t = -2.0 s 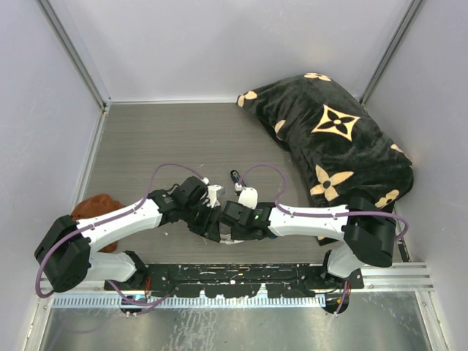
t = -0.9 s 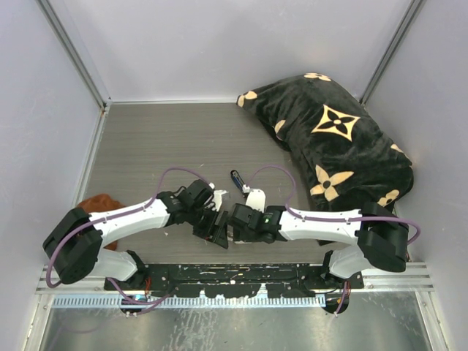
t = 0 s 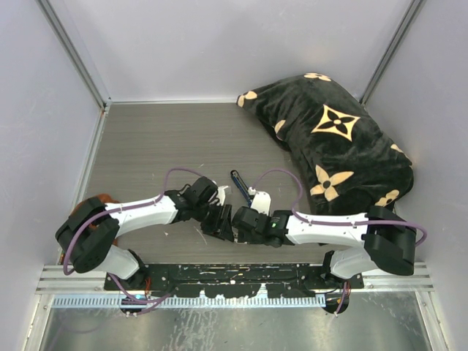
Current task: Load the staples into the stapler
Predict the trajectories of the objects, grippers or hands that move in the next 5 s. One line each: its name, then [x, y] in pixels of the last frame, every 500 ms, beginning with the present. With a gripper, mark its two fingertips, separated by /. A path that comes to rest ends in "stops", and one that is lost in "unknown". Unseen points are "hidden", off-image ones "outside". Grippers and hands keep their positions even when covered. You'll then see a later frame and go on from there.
robot's right gripper: [240, 236]/[254, 236] [245, 233]/[259, 234] [252, 233]/[264, 233] [247, 233]/[256, 233] [246, 235]/[254, 234] [243, 235]/[251, 235] [242, 233]/[249, 233] [245, 234]/[252, 234] stops

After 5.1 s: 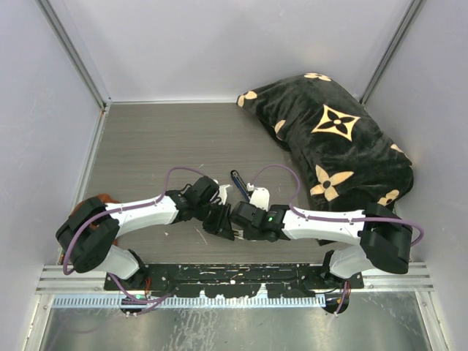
small white stapler: [235, 233] [236, 234] [237, 234] [237, 234] [238, 232] [239, 229] [235, 228] [228, 224] [223, 213] stops
robot's left gripper: [230, 237]/[233, 237] [230, 238]/[234, 238] [230, 237]/[234, 238] [230, 238]/[234, 238] [230, 238]/[234, 238] [232, 234]/[235, 234] [226, 232]/[230, 233] [216, 227]/[220, 228] [197, 202]/[215, 210] [194, 195]/[213, 199] [200, 195]/[217, 197]
robot's right gripper: [247, 232]/[250, 232] [252, 233]/[254, 233] [257, 232]/[262, 232] [249, 234]/[258, 232] [251, 235]/[257, 234] [255, 230]/[259, 229] [254, 228]/[257, 228] [255, 225]/[256, 225] [252, 219]/[258, 218] [248, 218]/[255, 216] [248, 218]/[251, 217]

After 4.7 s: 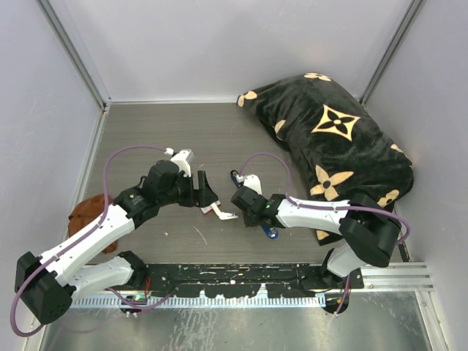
small white stapler: [223, 213] [223, 213] [223, 213] [223, 213] [223, 213] [221, 218] [221, 228] [221, 231] stops
robot's left gripper: [199, 195]/[217, 197] [199, 198]/[217, 199] [203, 202]/[219, 199] [204, 204]/[219, 200] [207, 205]/[217, 202] [212, 205]/[216, 204] [213, 213]/[217, 212] [213, 213]/[217, 214] [211, 211]/[217, 213] [200, 214]/[215, 218] [203, 215]/[219, 219]
robot's right gripper: [248, 218]/[254, 217] [249, 217]/[249, 217] [250, 211]/[250, 211] [254, 211]/[254, 211] [255, 212]/[255, 211] [258, 217]/[259, 217] [260, 230]/[263, 229] [260, 237]/[267, 236] [261, 236]/[268, 236] [259, 230]/[268, 231] [256, 225]/[265, 224]

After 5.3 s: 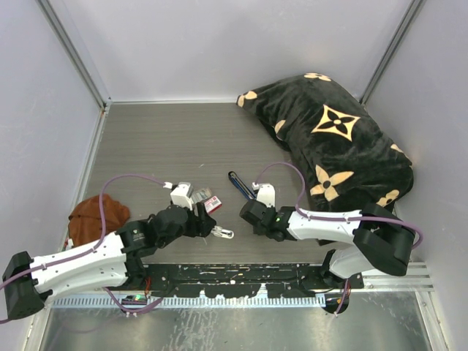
robot's left gripper: [199, 218]/[215, 220] [209, 220]/[223, 221] [220, 227]/[233, 225] [217, 228]/[230, 228] [216, 229]/[229, 229] [216, 229]/[229, 229] [216, 230]/[229, 230] [218, 231]/[232, 231] [224, 233]/[236, 232] [227, 234]/[239, 232] [185, 197]/[201, 190]
robot's right gripper: [258, 224]/[262, 224] [255, 224]/[258, 223] [249, 224]/[250, 224] [257, 243]/[266, 241] [259, 256]/[268, 254] [261, 256]/[269, 255] [263, 257]/[269, 256] [264, 255]/[267, 254] [255, 245]/[257, 245] [249, 241]/[252, 239] [234, 225]/[246, 222]

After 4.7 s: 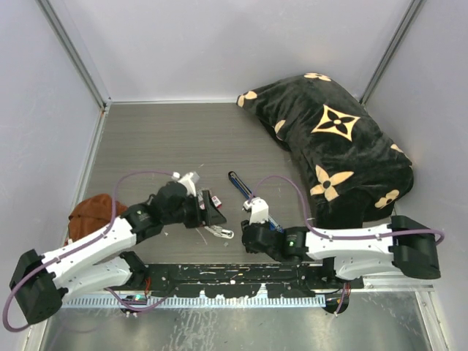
robot's left gripper: [210, 221]/[225, 219] [181, 200]/[196, 194] [180, 199]/[190, 194] [183, 200]/[191, 196] [186, 201]/[191, 199] [186, 201]/[191, 199] [187, 200]/[190, 198] [193, 202]/[197, 201] [186, 196]/[196, 194] stops
robot's right gripper: [243, 238]/[251, 235] [228, 206]/[240, 204] [210, 193]/[216, 191] [201, 188]/[204, 187] [203, 189]/[206, 188] [202, 191]/[203, 191] [202, 190]/[202, 190] [206, 189]/[207, 189] [207, 195]/[207, 194] [202, 196]/[207, 194] [201, 194]/[207, 191]

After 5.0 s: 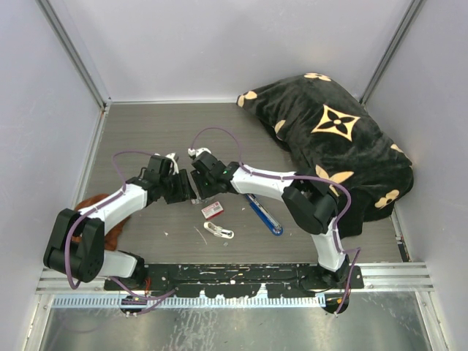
robot's left gripper: [185, 199]/[196, 196] [185, 199]/[196, 196] [185, 198]/[196, 195] [185, 198]/[196, 195] [183, 192]/[193, 189] [182, 193]/[193, 190] [187, 184]/[198, 185] [179, 193]/[193, 187] [170, 191]/[187, 187] [165, 191]/[183, 189] [164, 191]/[182, 189]
robot's right gripper: [201, 195]/[208, 191] [199, 196]/[204, 193] [201, 199]/[205, 197] [202, 201]/[204, 200] [202, 200]/[202, 200] [204, 192]/[204, 192] [219, 182]/[219, 182] [217, 200]/[228, 196] [205, 190]/[213, 187] [206, 197]/[211, 197] [209, 201]/[212, 201]

